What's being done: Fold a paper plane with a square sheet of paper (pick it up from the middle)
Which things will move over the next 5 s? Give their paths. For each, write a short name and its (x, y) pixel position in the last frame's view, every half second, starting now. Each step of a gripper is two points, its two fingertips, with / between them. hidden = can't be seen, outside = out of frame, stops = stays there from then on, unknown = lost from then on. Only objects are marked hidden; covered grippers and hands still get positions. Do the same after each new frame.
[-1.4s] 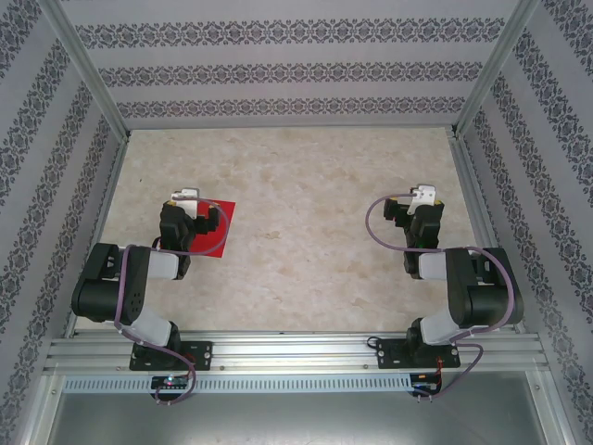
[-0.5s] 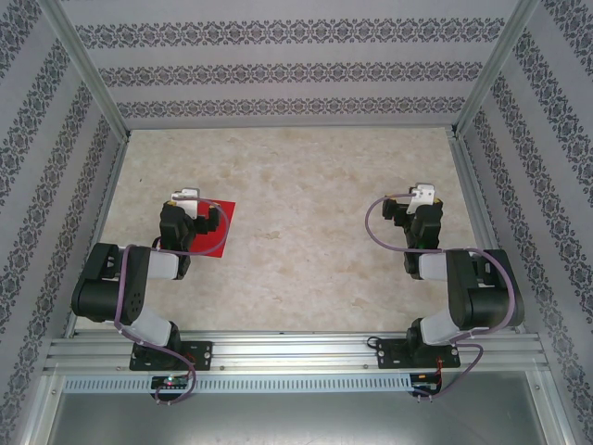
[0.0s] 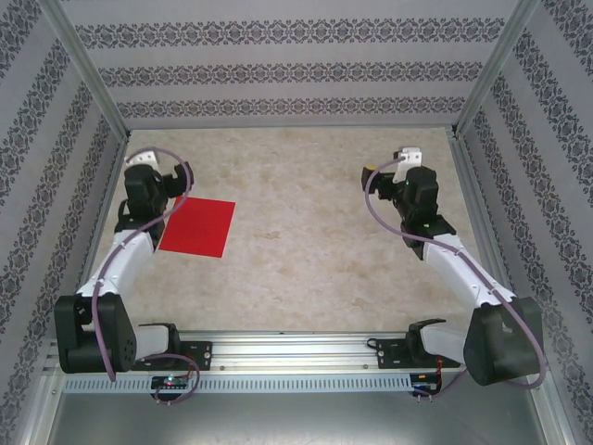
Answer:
red square paper sheet: (197, 226) (202, 225) (207, 224) (211, 223) (230, 232) (249, 240) (268, 248) (268, 248) (291, 251) stops
robot's left gripper: (149, 176)/(182, 167) (188, 213)/(212, 198) (208, 220)/(231, 206) (219, 221)/(243, 208) (244, 232)/(269, 222) (269, 244)/(294, 230) (201, 229)/(226, 210) (199, 237)/(226, 222) (207, 231)/(233, 219) (202, 230)/(228, 218) (201, 240)/(227, 228)
robot's right gripper: (370, 168)/(404, 167) (336, 177)/(358, 188) (322, 195)/(347, 206) (323, 209)/(349, 219) (336, 224)/(362, 236) (330, 233)/(348, 245) (268, 252)/(287, 259) (263, 268)/(283, 273) (301, 258)/(322, 262) (276, 244)/(301, 244) (278, 250)/(305, 244)

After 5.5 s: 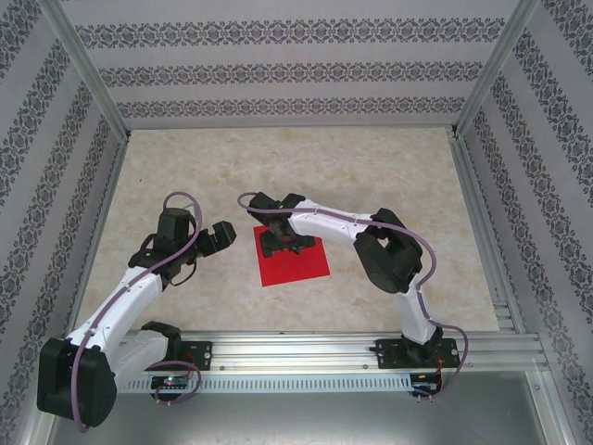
red square paper sheet: (291, 251) (291, 251) (290, 251) (290, 251) (289, 251) (289, 251) (286, 247) (280, 239) (274, 232) (279, 238) (285, 240)
robot's left gripper: (205, 245)/(231, 233) (205, 245)/(231, 233) (205, 245)/(231, 233) (206, 245)/(232, 233) (207, 245)/(233, 234) (207, 245)/(233, 234) (207, 246)/(233, 234) (207, 246)/(233, 234) (207, 244)/(233, 232) (223, 241)/(245, 229) (254, 244)/(275, 233)
robot's right gripper: (273, 252)/(302, 245) (273, 258)/(302, 251) (272, 257)/(301, 251) (271, 249)/(301, 243) (271, 253)/(300, 247) (271, 253)/(299, 247) (272, 252)/(298, 247) (281, 238)/(292, 236) (276, 224)/(285, 226) (283, 228)/(290, 234) (294, 232)/(301, 238)

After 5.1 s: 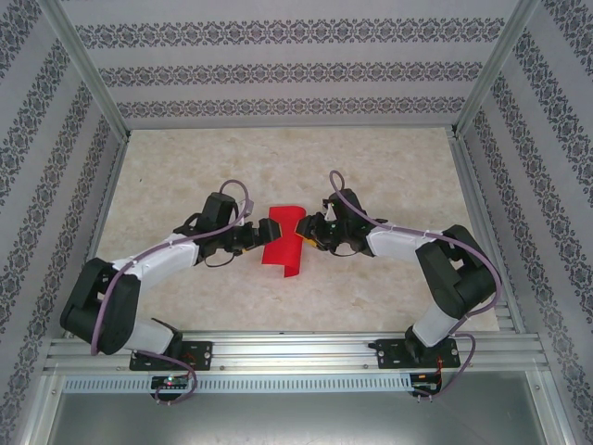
robot's left gripper: (258, 245)/(280, 234) (270, 242)/(283, 235) (283, 231)/(284, 231) (293, 236)/(293, 236) (283, 241)/(284, 240) (274, 248)/(282, 243) (269, 247)/(279, 242) (273, 254)/(281, 249) (272, 250)/(279, 245) (273, 245)/(278, 242) (275, 242)/(276, 241)
robot's right gripper: (295, 232)/(303, 239) (298, 235)/(306, 242) (301, 235)/(312, 243) (302, 231)/(315, 241) (288, 234)/(302, 244) stops

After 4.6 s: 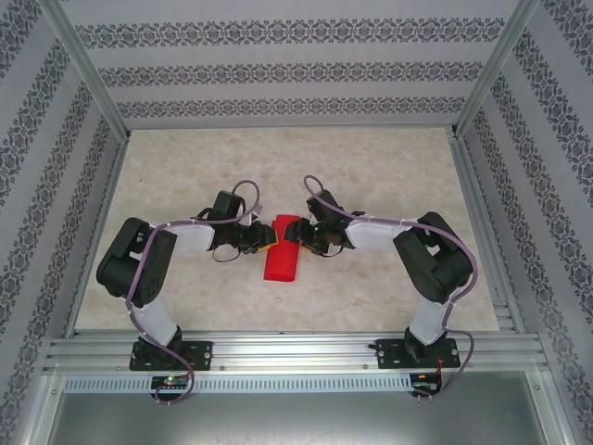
robot's right gripper: (286, 239)/(300, 247) (286, 240)/(301, 248) (288, 233)/(304, 241) (287, 232)/(303, 239) (286, 232)/(302, 240) (286, 232)/(301, 239) (286, 232)/(302, 239) (285, 233)/(300, 240) (284, 236)/(289, 239) (281, 242)/(285, 243) (283, 245)/(288, 247)

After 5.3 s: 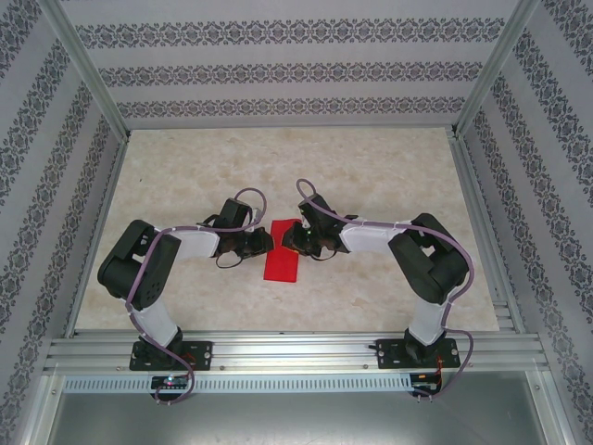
robot's right gripper: (283, 245)/(288, 248) (283, 247)/(289, 250) (286, 246)/(290, 248) (288, 249)/(293, 251) (287, 255)/(292, 257) (286, 255)/(291, 257) (288, 266)/(293, 269) (285, 273)/(290, 275) (287, 271)/(291, 274) (290, 269)/(295, 271) (285, 237)/(290, 240)

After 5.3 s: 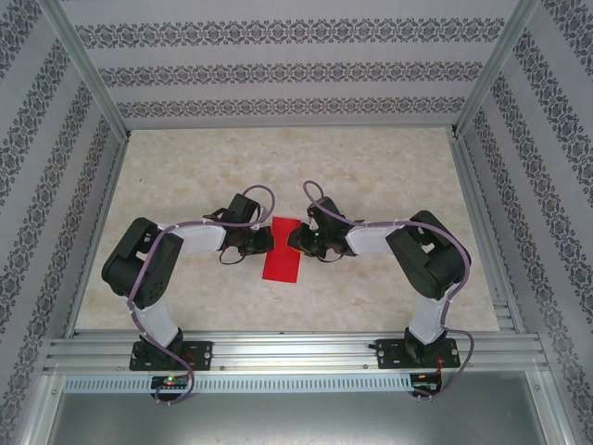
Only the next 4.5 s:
robot's right gripper: (288, 245)/(293, 248) (288, 231)/(292, 233) (290, 233)/(294, 235) (294, 231)/(298, 234) (293, 221)/(297, 224) (295, 219)/(298, 222) (297, 224)/(300, 227) stops

